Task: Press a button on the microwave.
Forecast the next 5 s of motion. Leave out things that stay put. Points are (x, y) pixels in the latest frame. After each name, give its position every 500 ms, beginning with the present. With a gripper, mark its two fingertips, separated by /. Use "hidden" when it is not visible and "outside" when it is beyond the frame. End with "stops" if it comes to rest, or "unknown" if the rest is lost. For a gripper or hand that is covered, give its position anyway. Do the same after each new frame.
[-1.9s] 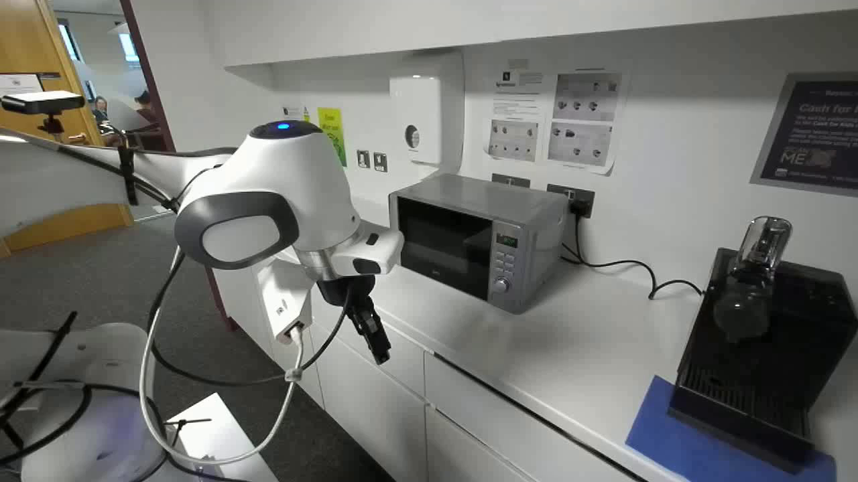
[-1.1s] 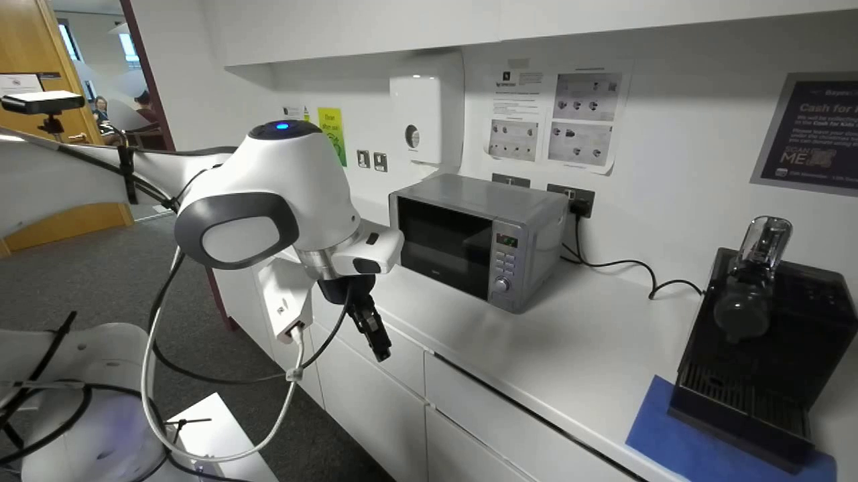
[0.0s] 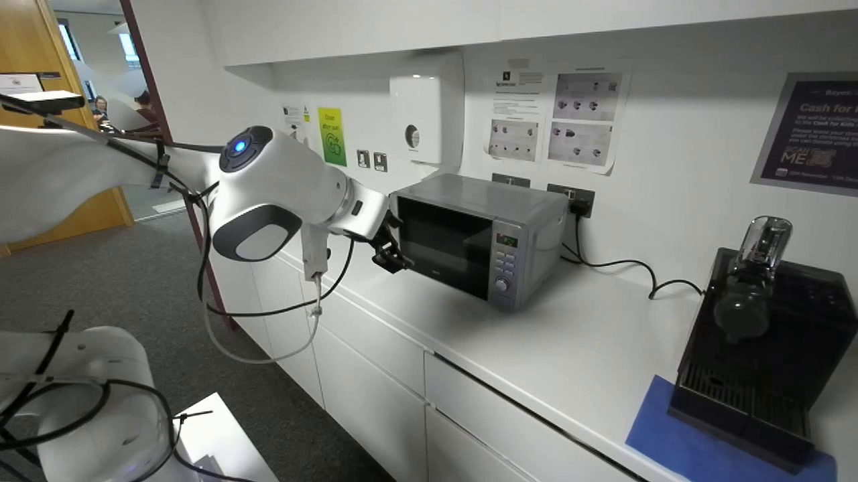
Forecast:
gripper: (411, 263)/(400, 227) (406, 250)/(398, 213) (407, 250)/(399, 213) (448, 254)/(447, 213) (496, 259)/(504, 216) (507, 247)/(517, 204) (507, 247)/(517, 205) (484, 253)/(495, 219) (498, 247)/(502, 236) (511, 255)/(511, 255) (516, 263)/(516, 263)

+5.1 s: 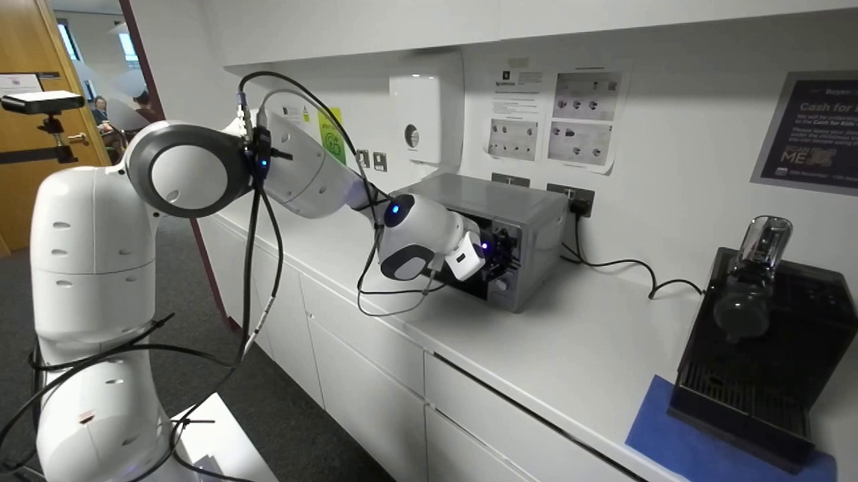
gripper: (518, 265)/(518, 265) (519, 256)/(519, 256) (505, 249)/(505, 249) (499, 241)/(499, 241) (528, 230)/(528, 230) (552, 244)/(552, 244) (524, 258)/(524, 258) (502, 264)/(502, 264) stops

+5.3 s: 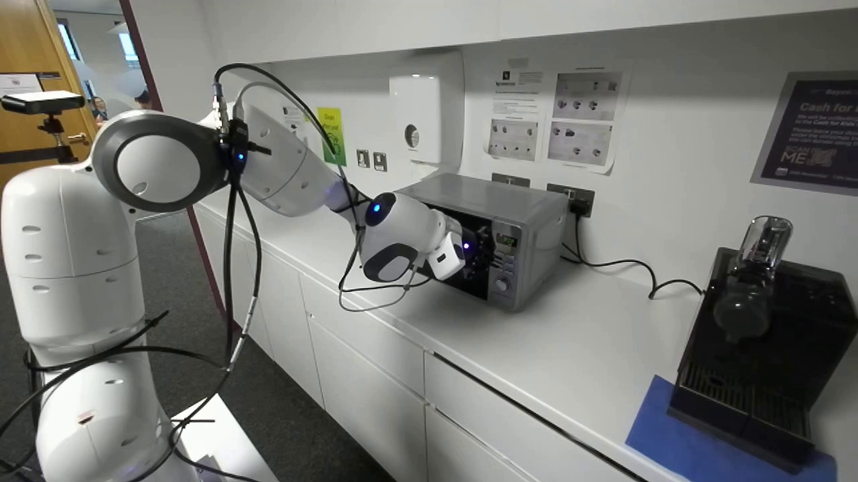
gripper: (500, 263)/(500, 263) (504, 254)/(504, 254) (504, 259)/(504, 259) (506, 263)/(506, 263) (510, 256)/(510, 256) (511, 256)/(511, 256) (512, 260)/(512, 260) (511, 259)/(511, 259) (511, 259)/(511, 259) (480, 255)/(480, 255) (455, 288)/(455, 288)

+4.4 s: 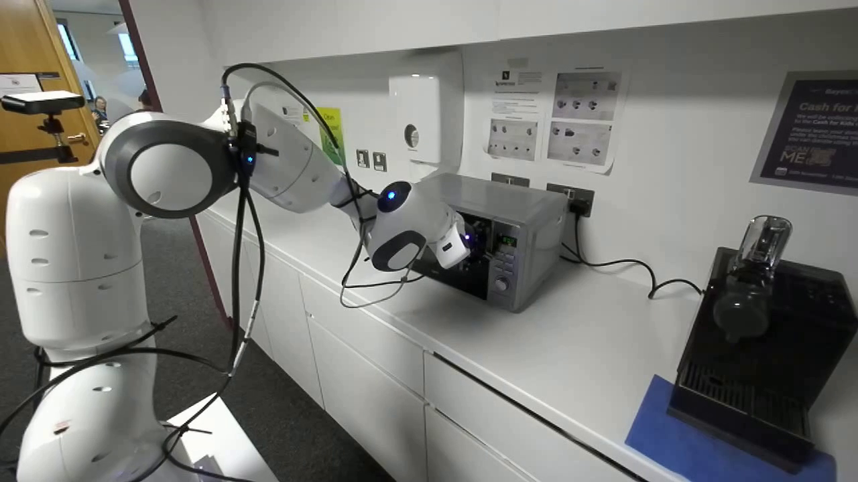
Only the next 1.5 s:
gripper: (489, 257)/(489, 257) (458, 278)/(458, 278) (423, 309)/(423, 309) (407, 302)/(410, 297)

